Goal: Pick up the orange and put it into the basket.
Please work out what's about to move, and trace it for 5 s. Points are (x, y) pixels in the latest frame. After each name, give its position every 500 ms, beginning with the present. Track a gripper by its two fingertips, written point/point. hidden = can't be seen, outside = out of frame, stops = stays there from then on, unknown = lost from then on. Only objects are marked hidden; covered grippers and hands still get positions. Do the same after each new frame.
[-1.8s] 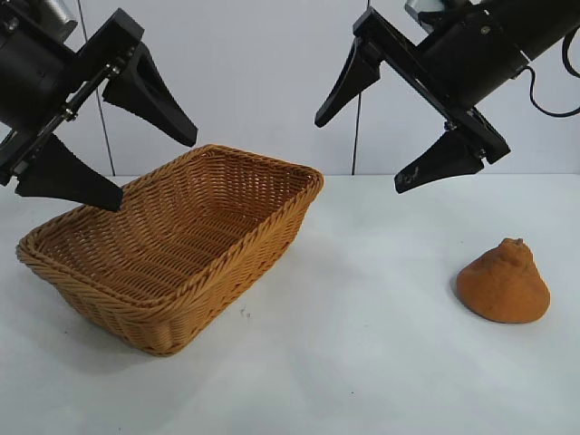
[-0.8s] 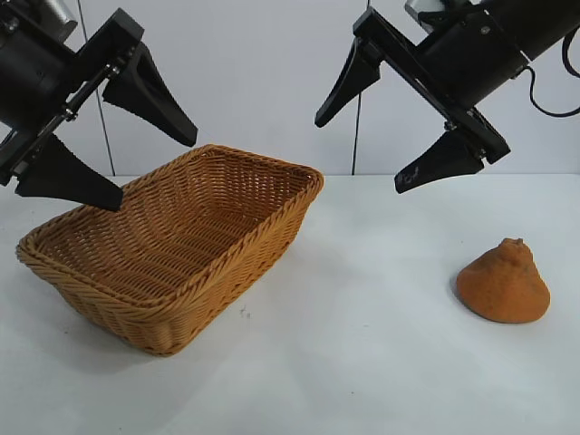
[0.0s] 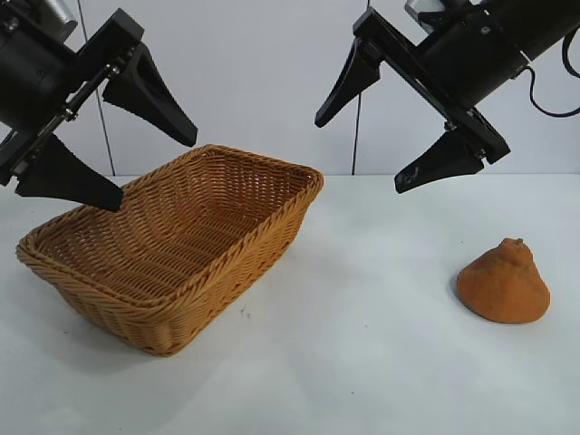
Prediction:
wicker basket: (172, 247) (172, 247) (172, 247) (172, 247) (172, 247) (172, 247) (172, 247) (188, 246) (209, 211) (216, 212) (226, 236)
robot's left gripper: (135, 200)/(184, 163) (42, 212)/(112, 171) (19, 266)/(93, 223) (75, 330)/(133, 285) (62, 323)/(117, 279) (67, 316)/(115, 278) (66, 327)/(114, 290) (90, 310)/(98, 304) (93, 223)/(102, 218) (95, 258)/(104, 254) (113, 243)/(121, 241)

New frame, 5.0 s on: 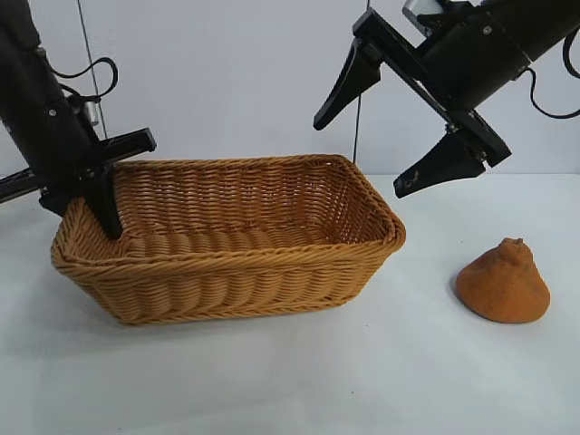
wicker basket: (227, 237) (233, 248) (239, 258) (245, 269) stops
robot's left gripper: (113, 246)/(121, 244) (120, 268)/(127, 266) (124, 268)/(156, 260) (95, 226)/(145, 215) outside/(26, 151) outside outside outside stops
robot's right gripper: (335, 152)/(385, 193) (335, 152)/(385, 192) (335, 152)/(385, 192) (335, 152)/(385, 192) (335, 152)/(385, 192) (335, 152)/(385, 192) (335, 152)/(385, 192) (333, 151)/(383, 192) (334, 140)/(384, 182) (352, 97)/(405, 136) (478, 123)/(542, 142)

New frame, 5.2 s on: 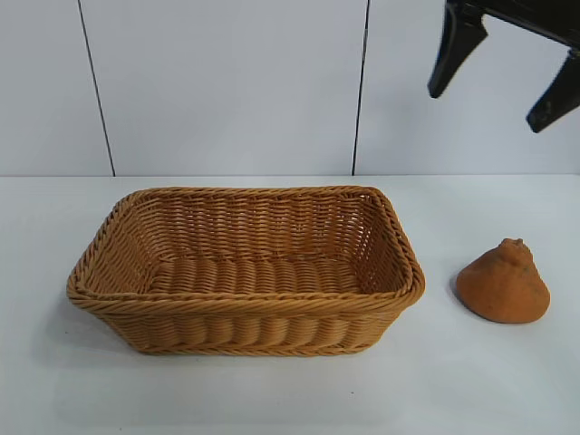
soft pear-shaped orange: (503, 284) (503, 284) (503, 284) (512, 274) (505, 192) (438, 115) (308, 143) (257, 222) (246, 267) stops
robot's right gripper: (504, 153)/(569, 172) (493, 260)/(557, 276) (488, 295)/(544, 308) (514, 281)/(519, 282) (493, 125)/(497, 126) (337, 123)/(342, 124) (259, 175)/(264, 175) (242, 267)/(250, 267) (230, 260)/(286, 256) (223, 117)/(280, 118) (358, 104)/(410, 99)

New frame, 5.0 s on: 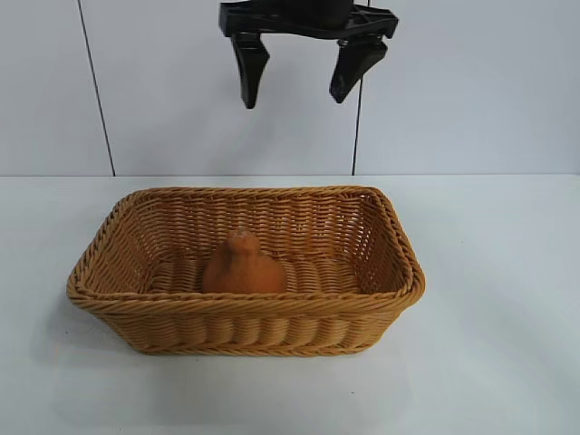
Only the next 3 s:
robot's right gripper: (344, 105)/(396, 101) (478, 124)/(533, 121) (530, 196)/outside outside outside stops

